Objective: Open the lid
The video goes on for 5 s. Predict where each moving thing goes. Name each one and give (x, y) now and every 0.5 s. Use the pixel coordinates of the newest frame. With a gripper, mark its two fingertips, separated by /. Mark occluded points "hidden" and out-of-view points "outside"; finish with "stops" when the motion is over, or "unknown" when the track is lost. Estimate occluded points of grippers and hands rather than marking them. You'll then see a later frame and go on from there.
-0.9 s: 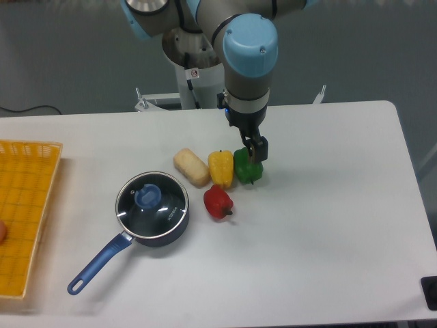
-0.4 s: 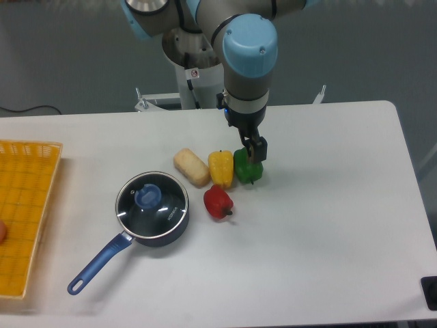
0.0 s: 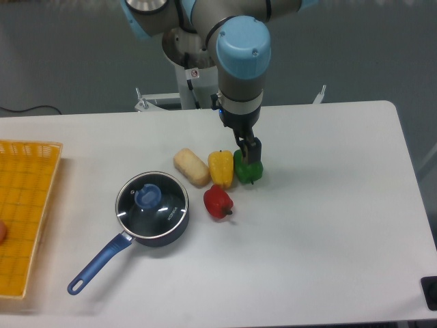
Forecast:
gripper: (245, 160)/(229, 126) (230, 160)/(210, 129) (206, 168)/(189, 137) (175, 189)/(161, 157) (167, 204)/(155, 170) (155, 219)/(146, 185) (152, 217)/(144, 183) (153, 213)/(146, 179) (152, 213)/(145, 179) (151, 214)/(146, 180) (152, 213)/(147, 183)

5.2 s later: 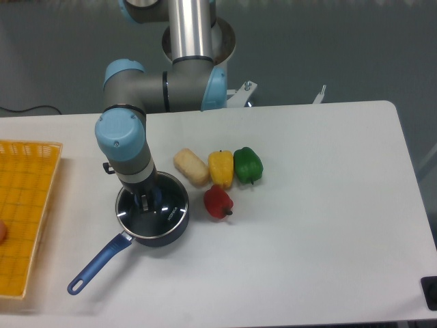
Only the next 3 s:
glass lid with blue knob: (152, 204) (152, 204) (157, 200) (162, 197) (171, 194) (195, 189) (208, 187)
gripper: (151, 212)/(147, 184) (152, 210)/(148, 187) (152, 210)/(148, 188) (156, 206)/(151, 184) (170, 198)/(166, 176) (195, 195)/(190, 172) (218, 190)/(212, 168)

